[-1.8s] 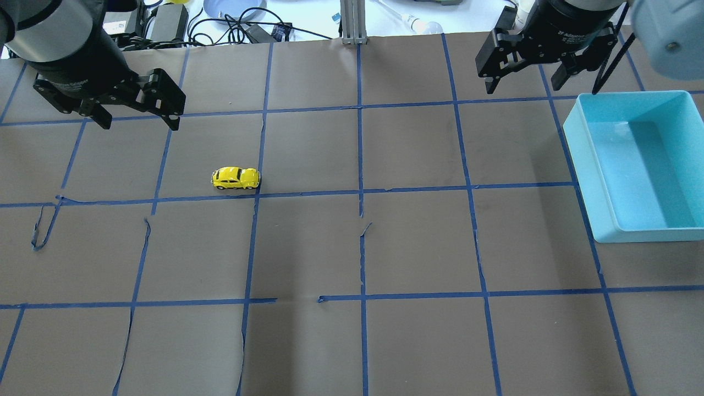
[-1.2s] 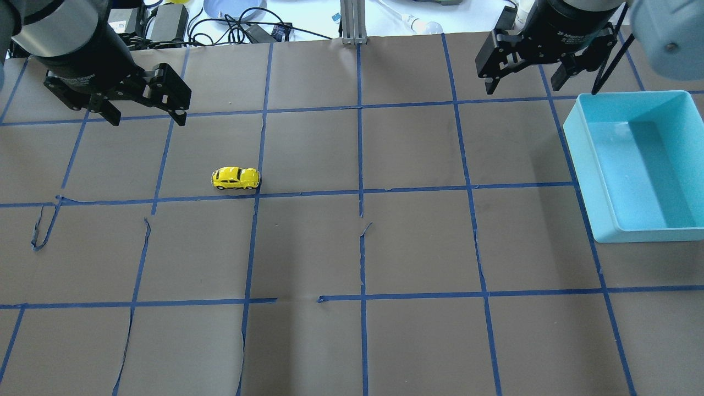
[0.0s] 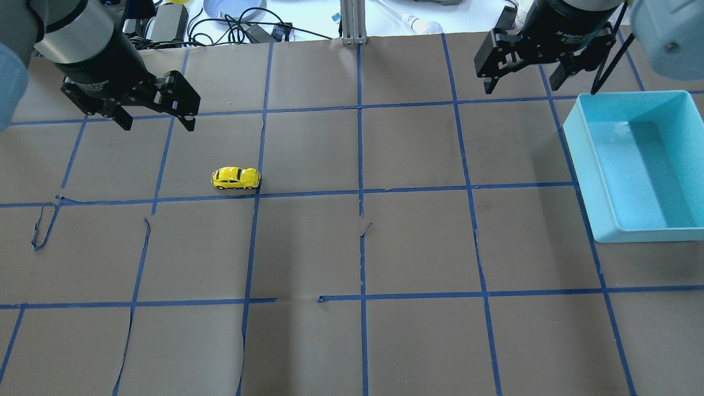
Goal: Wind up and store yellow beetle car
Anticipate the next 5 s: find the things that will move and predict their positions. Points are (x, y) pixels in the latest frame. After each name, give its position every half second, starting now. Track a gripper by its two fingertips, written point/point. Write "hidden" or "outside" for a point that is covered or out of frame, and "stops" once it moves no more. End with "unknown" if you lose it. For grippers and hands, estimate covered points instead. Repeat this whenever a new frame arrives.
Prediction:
robot's left gripper: (134, 124)/(192, 124) (133, 122)/(191, 123) (135, 120)/(192, 121) (150, 116)/(202, 122) (188, 124)/(220, 147) (218, 135)/(227, 169) (230, 145)/(227, 179) (235, 152)/(231, 184) (229, 158)/(226, 189) (231, 161)/(229, 189) (234, 163)/(233, 189)

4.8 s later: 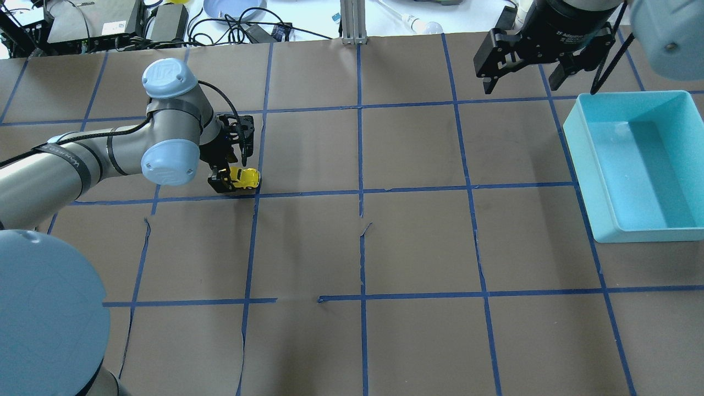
yellow beetle toy car: (236, 178) (236, 178) (233, 178) (226, 178) (209, 180) (192, 181) (177, 182) (182, 183) (235, 182) (305, 182) (396, 181)
robot's left gripper: (233, 161)/(232, 189) (236, 166)/(235, 188) (235, 169)/(234, 184) (224, 168)/(223, 183) (208, 170)/(206, 185) (189, 171)/(187, 186) (172, 173)/(170, 188) (167, 170)/(164, 188) (165, 158)/(160, 190) (171, 149)/(169, 182) (191, 130)/(201, 162)

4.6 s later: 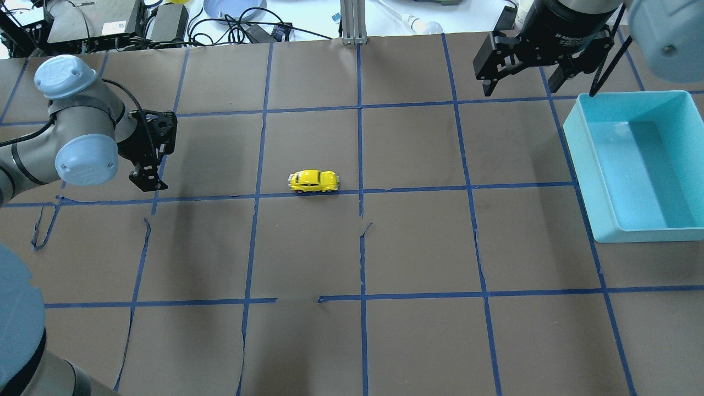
yellow beetle toy car: (313, 181) (407, 181) (494, 180) (494, 180) (494, 180) (494, 180) (494, 180) (494, 180) (494, 180) (496, 173) (520, 148)
robot's left gripper: (173, 147)/(172, 180) (192, 127)/(204, 159) (185, 120)/(213, 148) (164, 126)/(210, 142) (152, 131)/(206, 131) (141, 129)/(198, 124) stops
robot's right gripper: (488, 91)/(548, 88) (488, 91)/(548, 88) (488, 91)/(548, 88) (490, 103)/(544, 88) (499, 154)/(531, 124) (517, 179)/(528, 142) (511, 177)/(510, 141) (501, 186)/(496, 151) (498, 191)/(493, 162) (498, 183)/(495, 167) (523, 148)/(520, 131)

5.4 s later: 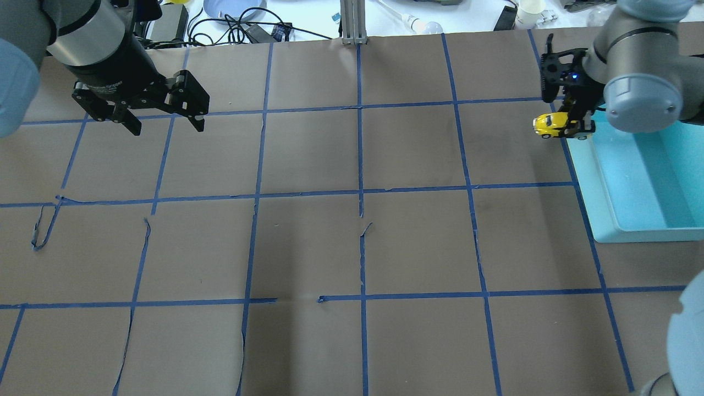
yellow beetle toy car: (562, 125) (595, 144) (628, 163) (641, 175) stops
robot's right gripper: (584, 131)/(583, 113) (656, 144)/(651, 126) (657, 170)/(649, 152) (646, 184)/(639, 167) (660, 182)/(647, 148) (680, 147)/(672, 104) (676, 98)/(676, 48) (589, 97)/(611, 52) (507, 106)/(552, 76) (480, 104)/(538, 92) (477, 103)/(536, 95)

